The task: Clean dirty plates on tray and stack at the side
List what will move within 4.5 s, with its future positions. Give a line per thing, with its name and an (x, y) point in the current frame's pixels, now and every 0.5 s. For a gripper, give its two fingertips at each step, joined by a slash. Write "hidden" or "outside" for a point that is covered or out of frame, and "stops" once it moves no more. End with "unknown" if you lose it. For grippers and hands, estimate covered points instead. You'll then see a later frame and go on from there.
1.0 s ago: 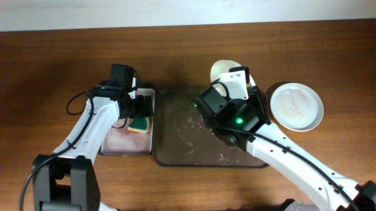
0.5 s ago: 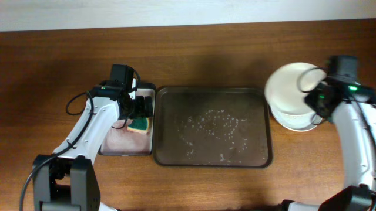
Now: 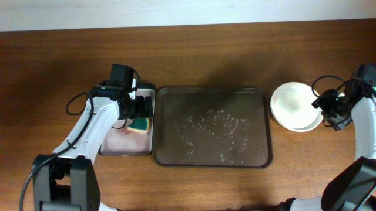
robot's left gripper: (123, 114)/(150, 110) (110, 141)/(139, 134) (101, 145)/(132, 140) (101, 145)/(132, 140) (101, 145)/(132, 141) (101, 145)/(132, 141) (101, 145)/(132, 141) (98, 147)/(129, 143) (102, 132)/(134, 135) (102, 133)/(134, 136)
robot's right gripper: (315, 107)/(328, 120) (246, 127)/(273, 131) (247, 138)/(279, 133) (254, 135)/(286, 132) (275, 121)/(307, 122) (265, 128)/(296, 126) stops

